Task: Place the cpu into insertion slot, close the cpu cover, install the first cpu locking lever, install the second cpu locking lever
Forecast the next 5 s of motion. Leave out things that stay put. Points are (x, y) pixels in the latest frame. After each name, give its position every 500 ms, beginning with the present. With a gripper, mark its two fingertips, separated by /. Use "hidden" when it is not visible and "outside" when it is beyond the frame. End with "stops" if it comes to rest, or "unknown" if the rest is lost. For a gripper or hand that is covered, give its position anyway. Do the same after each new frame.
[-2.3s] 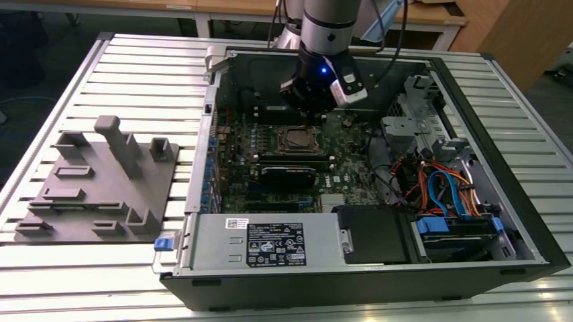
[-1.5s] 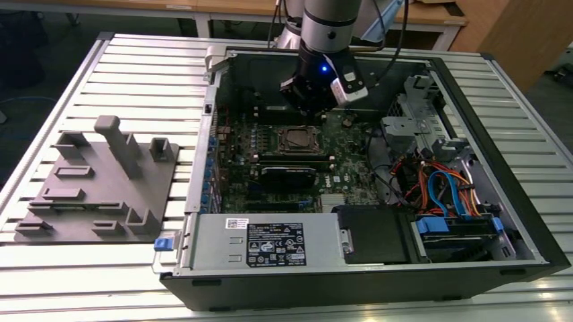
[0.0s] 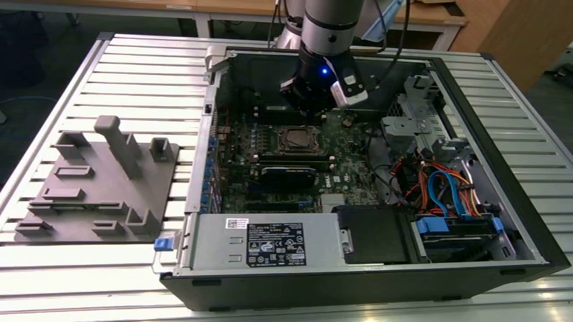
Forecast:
gripper: (307, 128)/(307, 128) (307, 131)/(307, 131) (307, 134)/(307, 134) (307, 137)/(307, 137) (308, 140)/(308, 140) (307, 142)/(307, 142) (307, 144)/(307, 144) (307, 146)/(307, 146) (306, 147)/(305, 147) stops

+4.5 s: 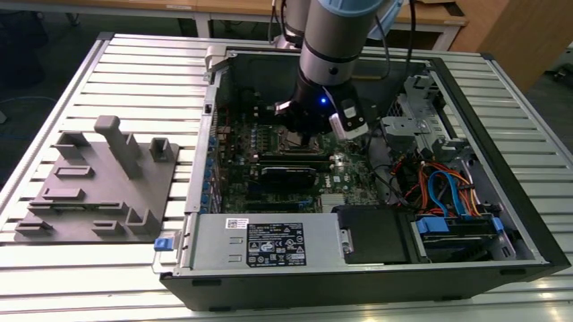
gripper: (303, 148)/(303, 148) (302, 149)/(302, 149) (296, 149)/(296, 149) (293, 149)/(293, 149) (293, 151)/(293, 151) (289, 152)/(289, 152) (284, 154)/(284, 154) stops

